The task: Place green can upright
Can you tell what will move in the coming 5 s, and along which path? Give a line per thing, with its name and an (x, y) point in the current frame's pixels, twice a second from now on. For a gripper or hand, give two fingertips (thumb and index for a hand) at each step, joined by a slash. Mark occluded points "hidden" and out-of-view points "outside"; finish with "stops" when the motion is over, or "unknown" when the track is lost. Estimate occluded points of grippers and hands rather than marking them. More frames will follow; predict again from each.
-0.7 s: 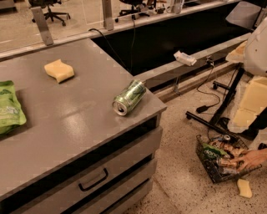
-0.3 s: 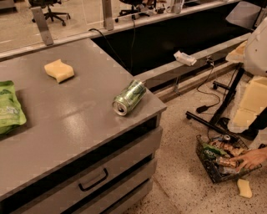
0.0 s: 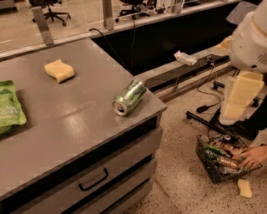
green can: (129, 97) (129, 97) (129, 97) (129, 97) (129, 97) (129, 97) (129, 98) (130, 97) (133, 97) (138, 83) (136, 72)
copper-colored can: (228, 162) (229, 162) (229, 162) (228, 162) (225, 160) (221, 160) (220, 160) (219, 160) (219, 161) (223, 167) (225, 168)
clear plastic bottle: (230, 170) (230, 170) (230, 170) (230, 170) (230, 170) (231, 169) (231, 168) (230, 166) (232, 160) (231, 161) (234, 163)
green and white snack packet: (248, 160) (248, 160) (248, 161) (248, 162) (248, 161) (248, 160) (248, 159) (246, 155) (244, 150) (244, 150) (244, 152)
robot gripper: (212, 51)/(226, 122) (175, 44)/(205, 105) (145, 48)/(186, 101) (121, 59)/(169, 104) (105, 71)/(156, 110) (101, 78)/(149, 114) (105, 89)/(140, 116) (112, 96)/(132, 115) (115, 94)/(133, 113) (120, 75)/(138, 98) (117, 61)/(135, 86)
human hand: (243, 150)/(233, 158) outside outside (232, 145)/(226, 149) (219, 136)/(213, 141) (241, 154)/(234, 160) (241, 152)/(236, 159) (241, 157)/(235, 164) (238, 162)/(230, 168) (238, 163)/(233, 169) (236, 159)/(234, 165)

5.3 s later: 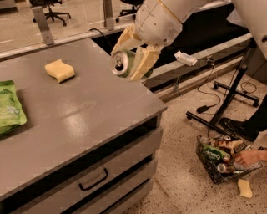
green can: (131, 66) (120, 69) (104, 76) (101, 76) (101, 82) (103, 90) (102, 92) (102, 92) (105, 94) (108, 94) (108, 95)
copper-colored can: (226, 168) (224, 167) (223, 168) (223, 167) (225, 168) (228, 169) (229, 169) (230, 169) stops
clear plastic bottle: (238, 164) (240, 165) (241, 166) (243, 166) (245, 166) (247, 165) (248, 165) (250, 164) (255, 163) stops
robot gripper: (112, 54)/(130, 80) (103, 56)/(118, 83) (91, 61)/(101, 89) (89, 60)/(99, 88) (90, 66)/(98, 91) (93, 72)/(98, 96) (93, 73)/(97, 97) (94, 74)/(97, 97) (97, 75)/(99, 98) (101, 76)/(103, 98) (101, 77)/(103, 99)
human hand: (234, 155)/(234, 162) (228, 160)/(227, 166) (225, 163)/(229, 171) (224, 162)/(228, 170) (224, 162)/(228, 170) (225, 163)/(229, 171) (225, 163)/(230, 171) (226, 163)/(229, 171) outside outside outside

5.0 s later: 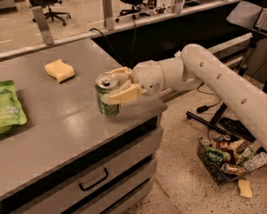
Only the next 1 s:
green can: (108, 95) (111, 97) (115, 98)
robot gripper: (101, 77)/(103, 99) (102, 77)/(110, 104) (103, 78)/(116, 110)

